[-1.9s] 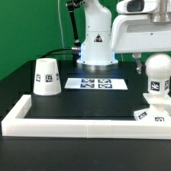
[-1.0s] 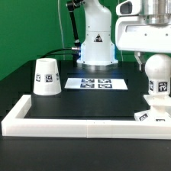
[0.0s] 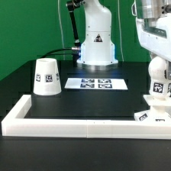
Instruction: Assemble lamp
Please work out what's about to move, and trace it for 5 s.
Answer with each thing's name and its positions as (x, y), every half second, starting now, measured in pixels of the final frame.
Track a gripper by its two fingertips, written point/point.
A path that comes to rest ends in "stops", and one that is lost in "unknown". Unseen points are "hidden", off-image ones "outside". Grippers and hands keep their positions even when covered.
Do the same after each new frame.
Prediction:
gripper: (159, 71)/(169, 77) (158, 71)/outside (156, 73)/outside (153, 75)/outside (150, 78)/outside (152, 78)/outside (158, 79)/outside (161, 79)/(168, 72) (161, 78)/(167, 73) (154, 77)/outside (149, 76)/outside

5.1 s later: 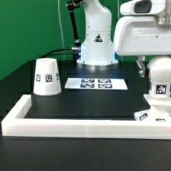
gripper: (149, 76)/outside (146, 75)/outside (148, 74)/outside (155, 73)/outside (156, 73)/outside (154, 74)/outside (149, 75)/outside (150, 77)/outside (151, 79)/outside (156, 79)/(168, 73) (160, 80)/(163, 73)

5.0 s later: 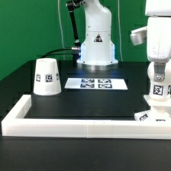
gripper: (160, 80)/(163, 73) (159, 79)/(161, 73) (152, 79)/(167, 74) (148, 77)/outside (147, 76)/outside (147, 75)/outside (152, 74)/outside (155, 73)/outside (155, 73)/outside (151, 74)/outside (152, 76)/outside

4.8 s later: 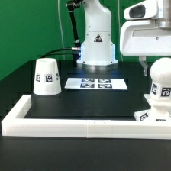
white lamp bulb: (164, 78) (163, 78) (162, 78) (161, 78) stops
gripper: (152, 75)/outside (151, 77)/outside (153, 78)/outside (158, 80)/outside (163, 80)/(165, 73) (163, 80)/(161, 74) (159, 79)/(163, 74) (152, 77)/(169, 75) (148, 75)/outside (147, 74)/outside (147, 73)/outside

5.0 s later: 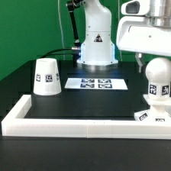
white lamp bulb: (160, 77) (161, 77) (160, 77) (156, 76) (153, 76) (153, 76) (153, 76) (152, 76) (150, 76) (148, 77) (146, 77)
white lamp base: (157, 113) (157, 113) (156, 112) (152, 111) (149, 111) (149, 111) (149, 111) (149, 111) (147, 112) (145, 112) (143, 112)
gripper: (147, 73)/outside (150, 73)/outside (156, 72)/(168, 79) (161, 71)/(165, 79) (163, 67)/outside (164, 66)/outside (167, 65)/outside (166, 65)/outside (140, 68)/outside (127, 69)/(157, 73) (102, 73)/(132, 73)

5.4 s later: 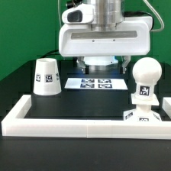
white lamp shade: (47, 77) (47, 77) (47, 77) (47, 77) (46, 78) (44, 78) (44, 78) (44, 78) (44, 78) (48, 77) (52, 76)
gripper: (89, 73)/(119, 73) (67, 68)/(95, 67) (64, 65)/(90, 64) (62, 57)/(86, 56) (56, 58)/(79, 57) (53, 60)/(76, 58) (50, 58)/(73, 57) (47, 65)/(70, 64) (51, 66)/(66, 65) (57, 65)/(59, 65) (61, 64)/(63, 63)

